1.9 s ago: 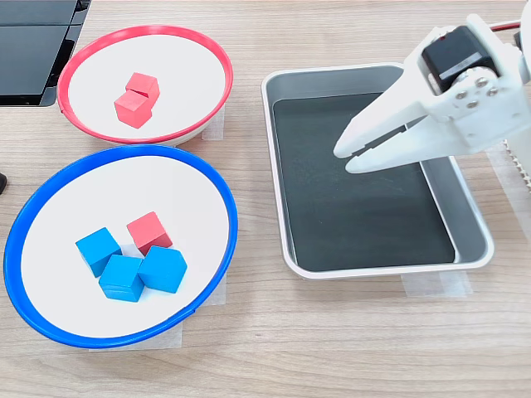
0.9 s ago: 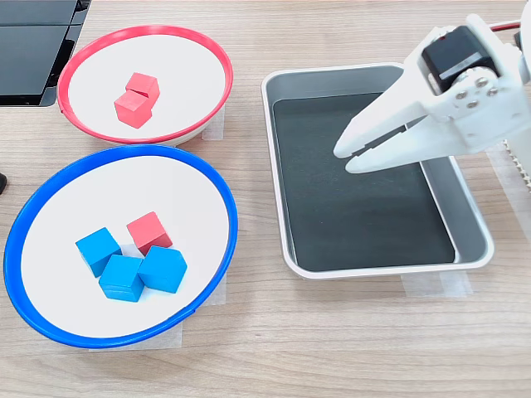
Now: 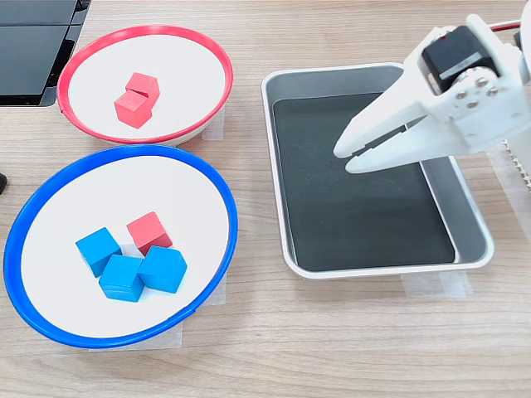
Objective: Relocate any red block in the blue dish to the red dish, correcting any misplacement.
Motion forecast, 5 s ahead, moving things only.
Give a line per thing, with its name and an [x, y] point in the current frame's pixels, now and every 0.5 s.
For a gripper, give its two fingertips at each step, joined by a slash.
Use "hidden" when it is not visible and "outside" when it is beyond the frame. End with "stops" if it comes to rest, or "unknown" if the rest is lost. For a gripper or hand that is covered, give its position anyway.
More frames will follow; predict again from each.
gripper: [343, 164]/[343, 163] [343, 164]/[343, 163] [343, 164]/[343, 163] [319, 128]/[319, 128] [195, 153]/[195, 152] [162, 209]/[155, 199] [160, 237]/[146, 216] [164, 241]/[151, 221] [154, 239]/[142, 219] [160, 242]/[152, 231] [163, 243]/[162, 242]

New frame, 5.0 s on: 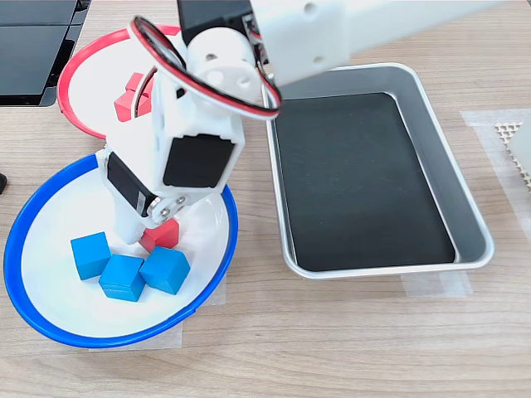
red cube: [158, 233] [121, 141] [131, 67] [171, 65] [185, 95] [164, 109] [158, 111] stops
gripper: [163, 243]/[162, 242] [114, 172]/[114, 171] [130, 41]/[130, 40] [173, 77]/[172, 76] [190, 111]/[189, 110] [168, 116]/[158, 99] [167, 97]/[149, 65] [169, 55]/[169, 54] [278, 95]/[278, 95] [331, 162]/[331, 162] [343, 163]/[343, 162]

